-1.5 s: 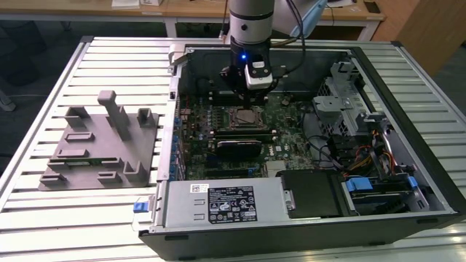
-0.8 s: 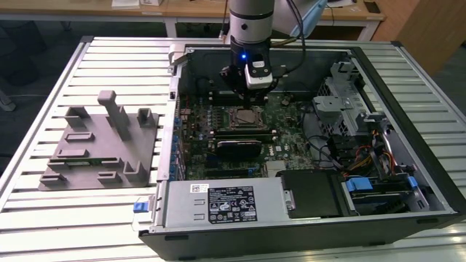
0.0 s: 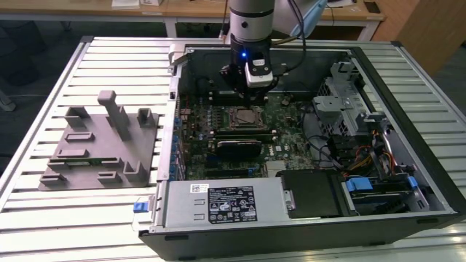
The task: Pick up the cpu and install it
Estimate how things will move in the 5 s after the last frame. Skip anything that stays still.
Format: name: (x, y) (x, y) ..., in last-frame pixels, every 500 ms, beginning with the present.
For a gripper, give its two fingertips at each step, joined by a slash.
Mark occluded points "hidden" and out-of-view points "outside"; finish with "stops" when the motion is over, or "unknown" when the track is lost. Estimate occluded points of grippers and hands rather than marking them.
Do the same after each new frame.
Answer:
gripper: (248, 106)/(248, 106) (248, 104)/(248, 104) (248, 106)/(248, 106) (249, 111)/(249, 111) (249, 114)/(249, 114) (250, 116)/(249, 116) (250, 117)/(249, 117) (250, 117)/(249, 117) (249, 119)/(249, 119) (247, 121)/(247, 121) (245, 122)/(245, 122)

